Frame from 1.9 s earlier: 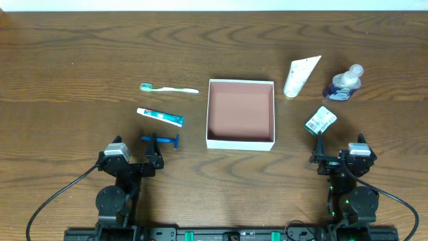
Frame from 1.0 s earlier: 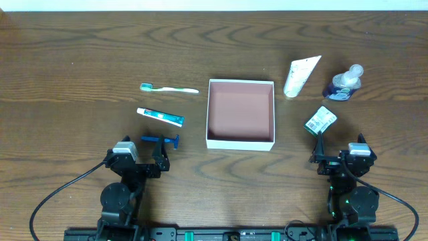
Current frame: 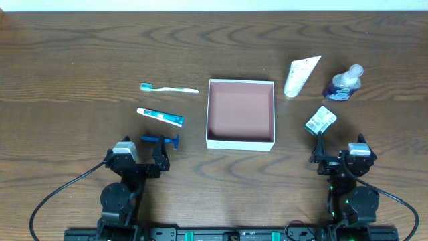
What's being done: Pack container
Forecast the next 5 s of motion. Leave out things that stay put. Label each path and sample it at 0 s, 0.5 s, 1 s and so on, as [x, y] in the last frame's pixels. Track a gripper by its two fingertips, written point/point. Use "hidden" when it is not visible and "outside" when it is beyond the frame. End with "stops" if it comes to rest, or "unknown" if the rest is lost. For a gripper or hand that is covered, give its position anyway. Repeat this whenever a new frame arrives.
robot's right gripper: [321, 132]/[358, 135] [321, 132]/[358, 135] [305, 137]/[340, 133] [302, 91]/[337, 85] [285, 54]/[309, 59] [286, 54]/[309, 70] [287, 53]/[304, 69] [288, 58]/[302, 69] [293, 64]/[308, 73] [304, 59]/[312, 63] [309, 65]/[310, 65]

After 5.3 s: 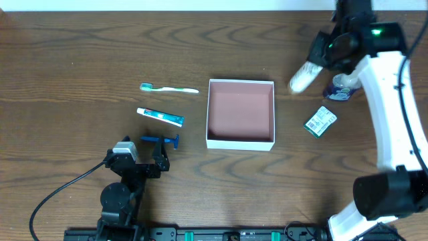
white lotion tube: [310, 71] [273, 63] [248, 73] [223, 84] [218, 85] stops
robot's right gripper: [319, 57]/[319, 57] [284, 50]/[284, 50] [233, 71]/[233, 71] [221, 74]/[221, 74] [216, 74]/[225, 73] [210, 73]/[232, 72] [287, 36]/[325, 42] [340, 49]/[371, 65] [350, 61]/[374, 79] [350, 69]/[358, 76] [349, 69]/[356, 75]

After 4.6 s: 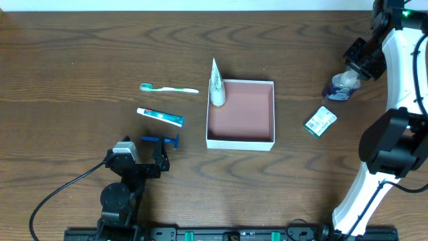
clear soap pump bottle with blue label: [343, 84] [339, 76] [335, 62] [281, 78] [248, 92] [239, 89] [235, 92] [238, 100] [243, 108] stops
robot's right gripper: [350, 70]/[357, 75] [347, 68]/[355, 73] [344, 50]/[352, 55] [278, 49]/[288, 46] [238, 73]/[245, 67] [229, 73]/[234, 67] [224, 75]/[229, 70] [221, 76]/[230, 66] [220, 76]/[231, 65] [254, 82]/[262, 78] [248, 120]/[256, 118]

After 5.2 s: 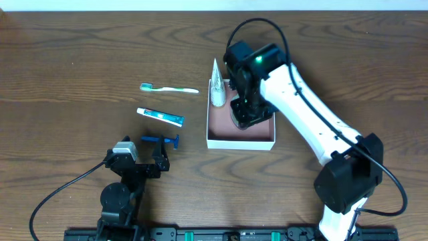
clear soap pump bottle with blue label: [243, 110] hidden hidden hidden hidden hidden [247, 90] [247, 91] [247, 91] [244, 92] [240, 94]
robot's right gripper: [247, 125]/[254, 122] [243, 122]/[249, 120] [239, 109]/[247, 106] [242, 98]/[250, 96] [240, 98]/[254, 93] [256, 83]/[274, 82] [255, 85]/[270, 85] [248, 75]/[263, 78] [244, 71]/[259, 75] [246, 77]/[254, 78] [243, 78]/[249, 79]

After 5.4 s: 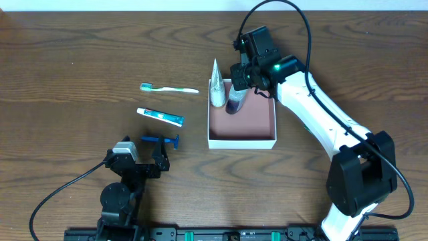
robot's right gripper: [236, 75]/[241, 74] [223, 77]/[245, 69] [223, 74]/[249, 64] [254, 91]/[261, 92] [249, 96]/[255, 98] [246, 93]/[253, 95] [244, 86]/[250, 87] [256, 68]/[269, 71] [297, 72]/[317, 80] [321, 102]/[342, 115] [311, 123]/[329, 137]

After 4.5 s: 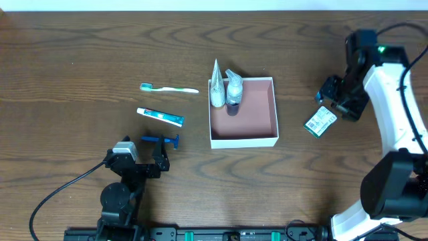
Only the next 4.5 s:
small green and white soap carton: [320, 121] [319, 122] [317, 120] [316, 119] [311, 112] [295, 96] [280, 79] [257, 90] [254, 90] [257, 87]
robot's right gripper: [321, 102]/[342, 115] [311, 123]/[329, 137] [309, 109]/[327, 124] [311, 114]/[323, 123] [308, 105]/[320, 114] [294, 84]/[304, 95] [276, 70]/[285, 82] [250, 80]/[260, 92] [257, 83]/[265, 96] [261, 80]/[268, 93]

